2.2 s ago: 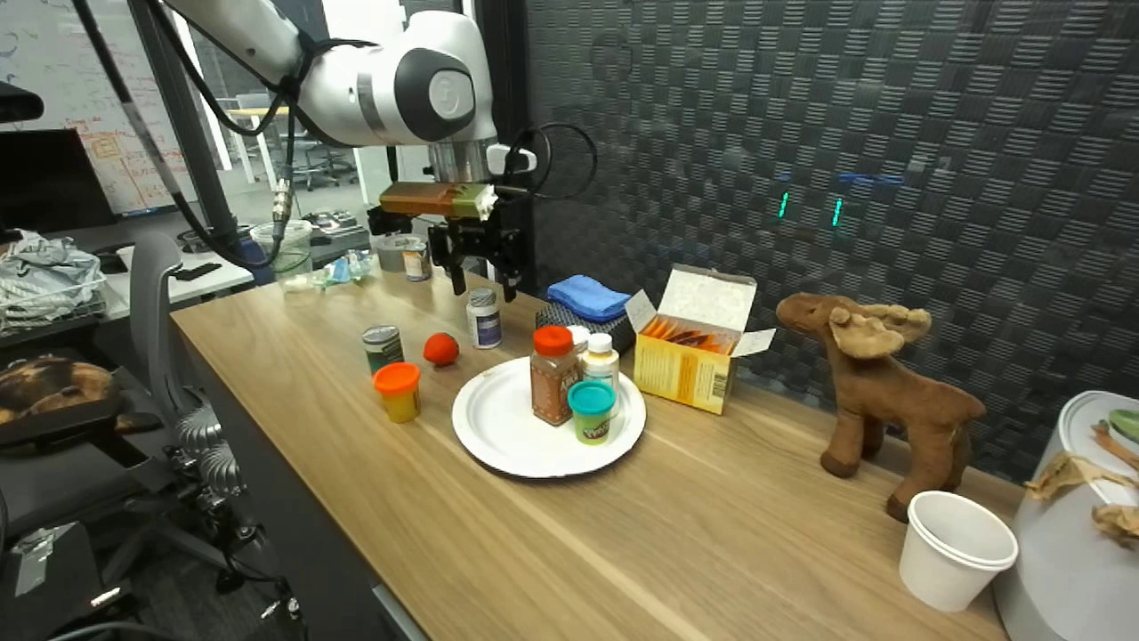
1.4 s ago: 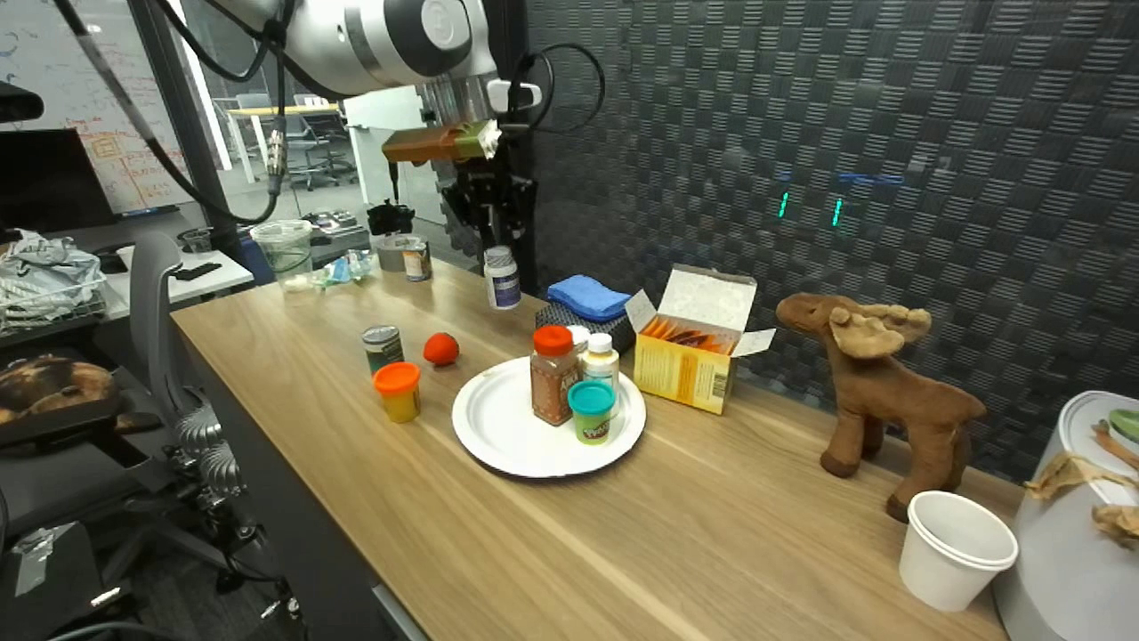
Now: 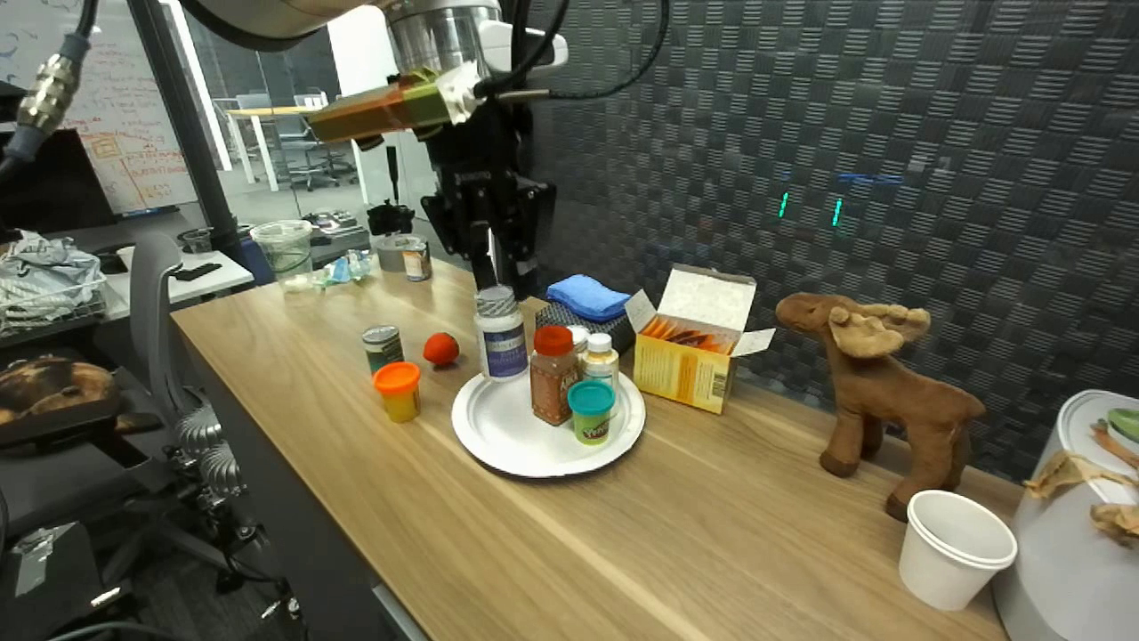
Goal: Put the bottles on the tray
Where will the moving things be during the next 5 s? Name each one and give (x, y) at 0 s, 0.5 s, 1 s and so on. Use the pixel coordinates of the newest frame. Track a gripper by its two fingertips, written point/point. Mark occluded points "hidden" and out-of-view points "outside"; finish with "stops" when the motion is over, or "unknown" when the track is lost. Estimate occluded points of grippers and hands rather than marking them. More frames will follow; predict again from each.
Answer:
white bottle with purple label: (500, 333) (507, 371) (511, 410) (528, 412) (546, 414) stops
gripper: (526, 296)/(493, 295) (535, 335)/(502, 330) (536, 380)/(505, 371) (570, 375)/(539, 365) (596, 373)/(564, 363) (588, 391)/(556, 380) (606, 381)/(544, 361) (584, 297)/(512, 283) (493, 265)/(425, 257) (415, 339)/(348, 326) (394, 371)/(328, 359)

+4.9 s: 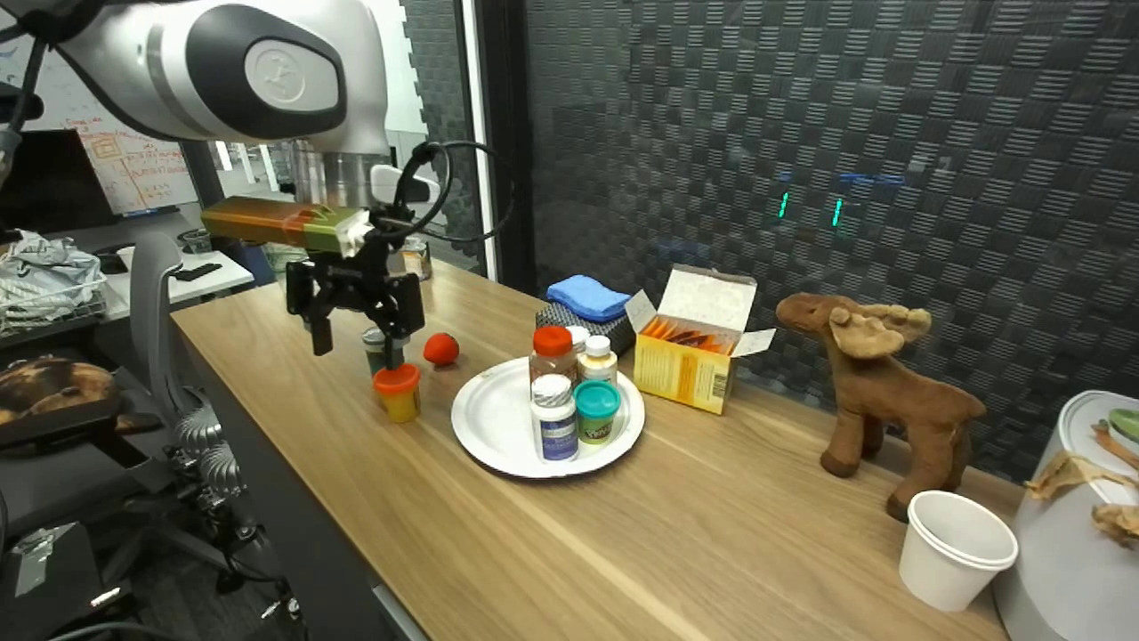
yellow tub with orange lid: (399, 392) (399, 392) (399, 391) (400, 387) (444, 361) (494, 366) (513, 379) (514, 378) (508, 364) (469, 382) (432, 394)
gripper: (395, 365)/(328, 353) (409, 378)/(342, 370) (426, 379)/(358, 378) (421, 381)/(383, 381) (461, 345)/(423, 347) (519, 356)/(480, 360) (540, 370)/(499, 372) (542, 370)/(501, 372) (536, 350)/(498, 351) (493, 373)/(459, 369) (453, 391)/(424, 379)

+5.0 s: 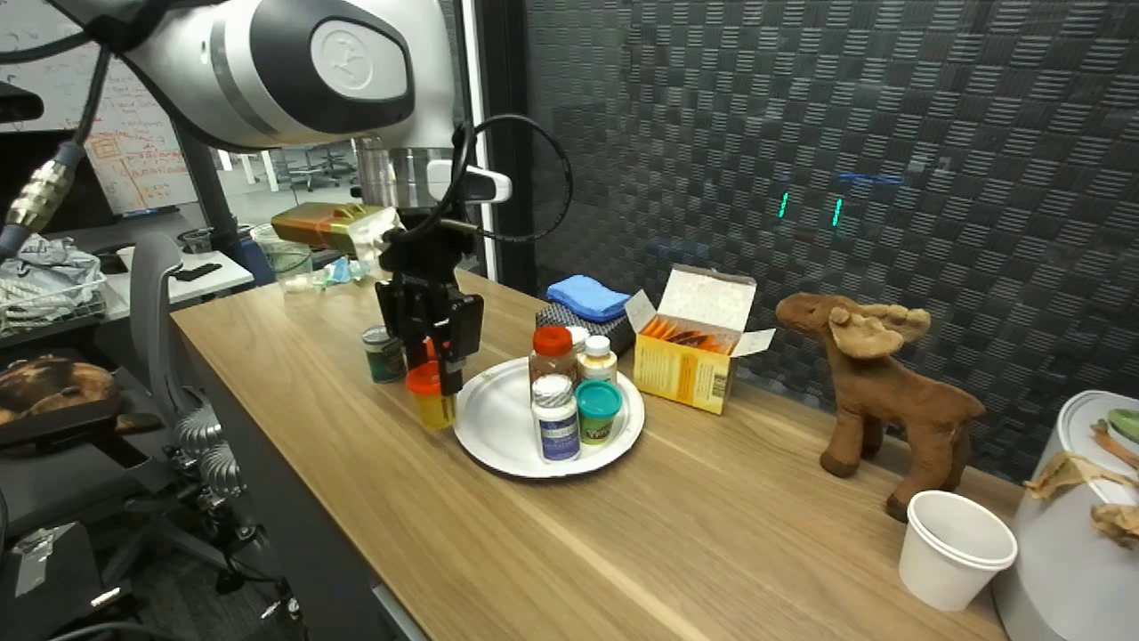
yellow tub with orange lid: (432, 394) (456, 389) (489, 393) (504, 401) (507, 412) stops
gripper: (453, 391)/(424, 379) (476, 384)/(446, 373) (511, 391)/(480, 379) (526, 401)/(495, 387) (532, 400)/(481, 379) (515, 377)/(458, 355) (447, 313)/(380, 301) (408, 299)/(338, 291) (371, 308)/(293, 297) (371, 307)/(292, 296) (362, 307)/(287, 301)

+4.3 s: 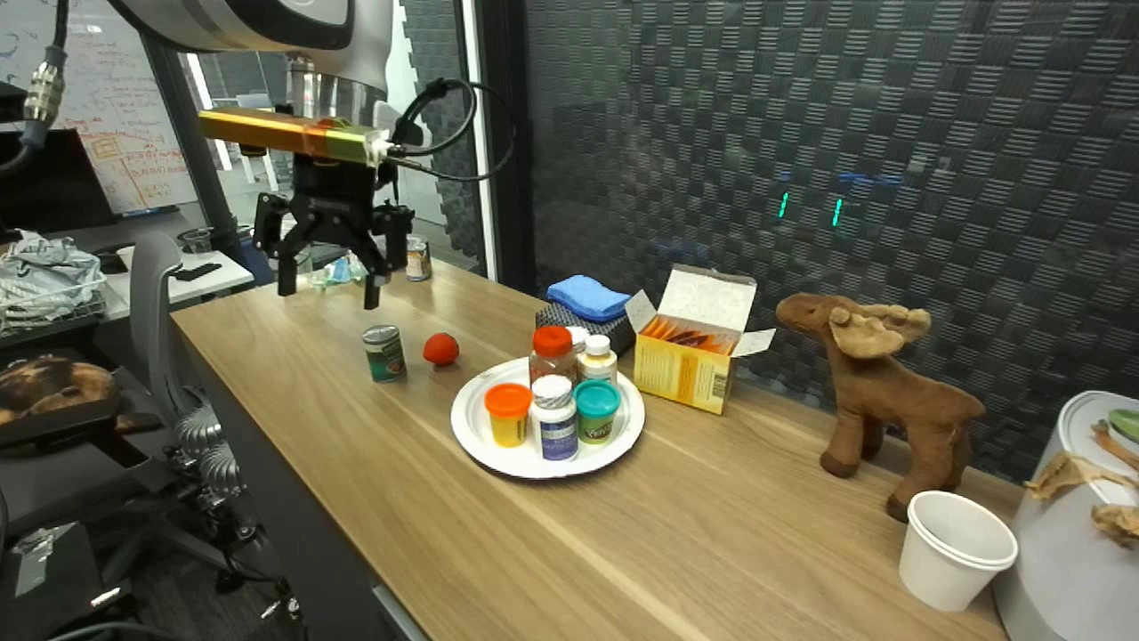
small green can: (384, 353) (384, 353) (384, 353) (384, 353) (384, 353) (384, 353) (384, 347) (384, 337) (393, 328) (457, 329) (501, 344)
gripper: (371, 307)/(293, 296) (366, 309)/(289, 299) (352, 316)/(283, 316) (375, 320)/(314, 327) (390, 334)/(331, 338) (410, 333)/(352, 336) (416, 338)/(363, 340) (401, 338)/(375, 338) (396, 314)/(374, 313) (464, 308)/(444, 306) (511, 335)/(492, 331)

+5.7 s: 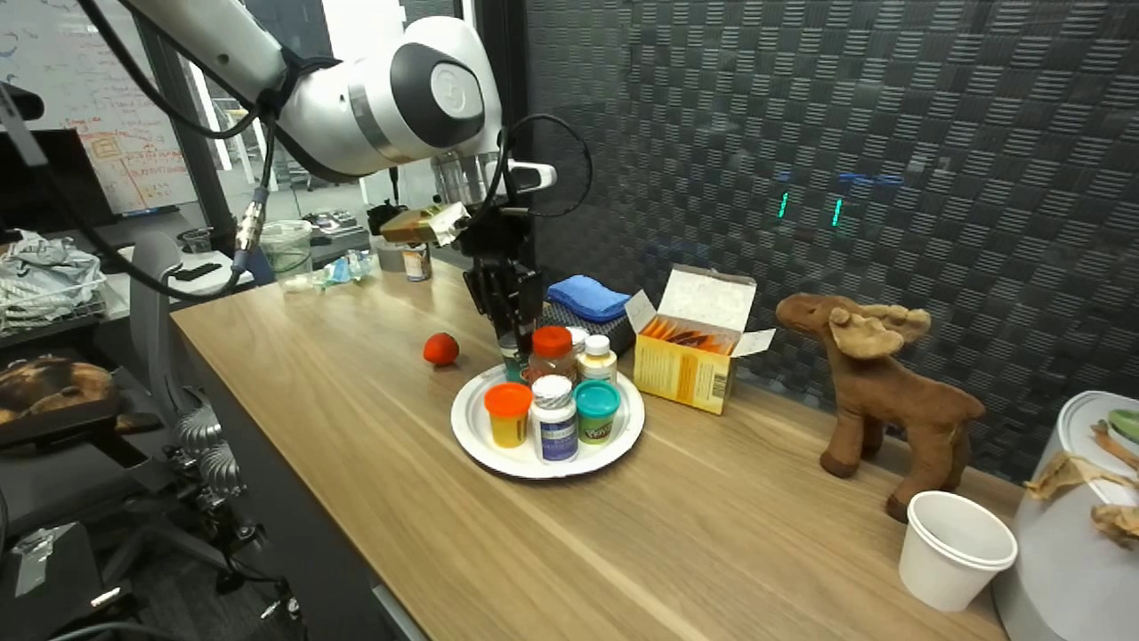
red toy strawberry: (441, 349) (441, 349) (441, 349) (441, 349) (441, 349) (441, 349) (441, 349) (440, 348) (430, 347) (428, 349) (461, 362)
gripper: (528, 351)/(510, 346) (533, 351)/(500, 343) (510, 321)/(473, 314) (443, 318)/(405, 309) (442, 332)/(401, 323) (452, 340)/(410, 332) (463, 346)/(420, 338) (459, 353)/(435, 349) (445, 350)/(422, 347) (442, 349)/(422, 346) (481, 366)/(464, 360)

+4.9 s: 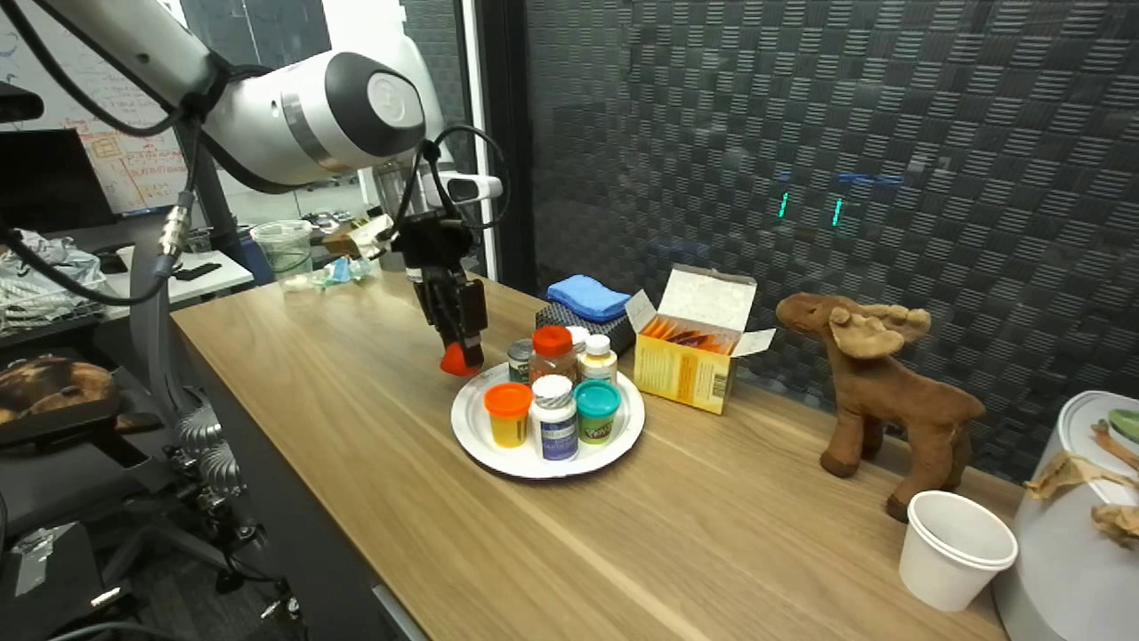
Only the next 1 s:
red toy strawberry: (459, 360) (477, 375) (505, 395)

